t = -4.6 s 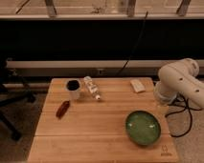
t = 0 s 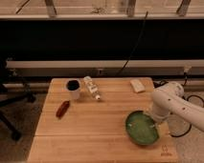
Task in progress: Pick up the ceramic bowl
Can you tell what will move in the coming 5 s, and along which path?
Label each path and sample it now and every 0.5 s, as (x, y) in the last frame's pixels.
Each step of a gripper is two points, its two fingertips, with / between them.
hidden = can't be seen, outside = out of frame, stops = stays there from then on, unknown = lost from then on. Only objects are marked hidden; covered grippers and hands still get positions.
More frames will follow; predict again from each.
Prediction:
green ceramic bowl: (143, 128) (143, 128) (143, 128) (143, 128) (143, 128) (144, 127) (144, 124) (144, 121) (143, 119) (142, 117) (141, 115)
robot's right gripper: (159, 135)/(144, 115) (161, 138)/(146, 118) (166, 147)/(150, 125) (164, 151)/(148, 128) (159, 149)/(148, 135) (154, 141)/(152, 139) (154, 139)/(153, 137) (155, 134)/(153, 133) (154, 131)/(152, 129) (153, 128)/(152, 126) (153, 125)/(152, 124)

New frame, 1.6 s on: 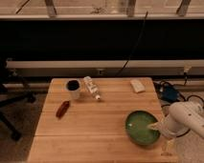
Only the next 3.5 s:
green ceramic bowl: (143, 128) (143, 128) (144, 127) (144, 123) (143, 121) (142, 119) (142, 117) (141, 114)
robot's right gripper: (164, 151)/(148, 129) (158, 148)/(149, 136) (153, 140)/(152, 139) (154, 138)/(153, 136) (154, 134)/(153, 133) (154, 130)/(152, 129) (153, 127)/(152, 126) (153, 125)/(152, 123)

